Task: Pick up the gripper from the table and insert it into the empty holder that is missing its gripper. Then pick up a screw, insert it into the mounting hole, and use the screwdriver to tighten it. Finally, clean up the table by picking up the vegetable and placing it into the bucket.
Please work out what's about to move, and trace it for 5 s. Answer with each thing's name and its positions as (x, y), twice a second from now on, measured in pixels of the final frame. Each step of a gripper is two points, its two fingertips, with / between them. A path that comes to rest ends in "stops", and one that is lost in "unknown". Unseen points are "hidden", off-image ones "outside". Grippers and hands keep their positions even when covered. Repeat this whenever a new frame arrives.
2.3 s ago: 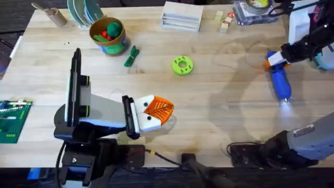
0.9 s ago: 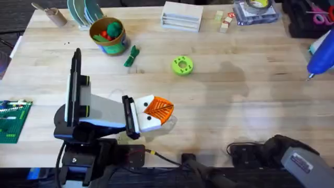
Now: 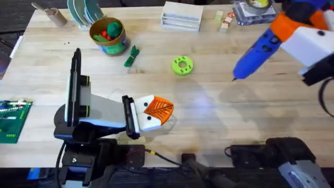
blue electric screwdriver: (275, 34) (228, 34) (155, 48) (148, 56) (141, 64) (159, 33) (208, 33) (220, 53) hidden (222, 57) (222, 57)
left gripper: (173, 105)/(174, 107) (173, 105)/(174, 107) (173, 105)/(174, 107) (173, 105)/(174, 107) (173, 105)/(174, 107) (173, 105)/(174, 107) (173, 105)/(174, 107) (173, 105)/(174, 107) (173, 105)/(174, 107) (172, 100)/(175, 112) (167, 88)/(177, 113)
right gripper: (275, 23)/(305, 9) (223, 23)/(249, 4) (140, 54)/(163, 21) (134, 63)/(155, 29) (128, 71)/(146, 37) (146, 29)/(171, 9) (200, 33)/(210, 20) (211, 56)/(215, 43) (207, 66)/(218, 38) (210, 41)/(236, 24) (217, 23)/(250, 13)

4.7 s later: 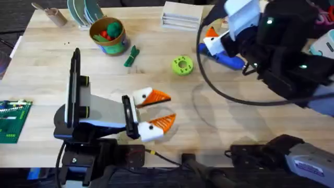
green toy vegetable bundle: (131, 56) (131, 56) (131, 56) (131, 56) (131, 56) hidden hidden hidden (134, 57) (128, 30) (104, 17)
left gripper: (171, 98)/(176, 114) (164, 80)/(178, 112) (110, 51)/(144, 55) (106, 44)/(141, 49) (111, 47)/(142, 51) (118, 54)/(144, 57) (123, 55)/(143, 58) (127, 56)/(139, 57) (131, 56)/(138, 57) (124, 30)/(132, 31) (100, 19)/(108, 18)
right gripper: (212, 28)/(244, 18) (220, 19)/(255, 9) stops

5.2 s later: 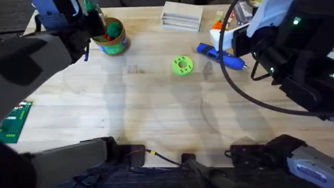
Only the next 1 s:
green toy vegetable bundle: (92, 15) (102, 31) hidden
left gripper: (89, 18)/(98, 16) (91, 28)/(113, 23) (93, 23)/(129, 23)
right gripper: (220, 20)/(255, 10) (219, 26)/(254, 14) (217, 32)/(257, 18)

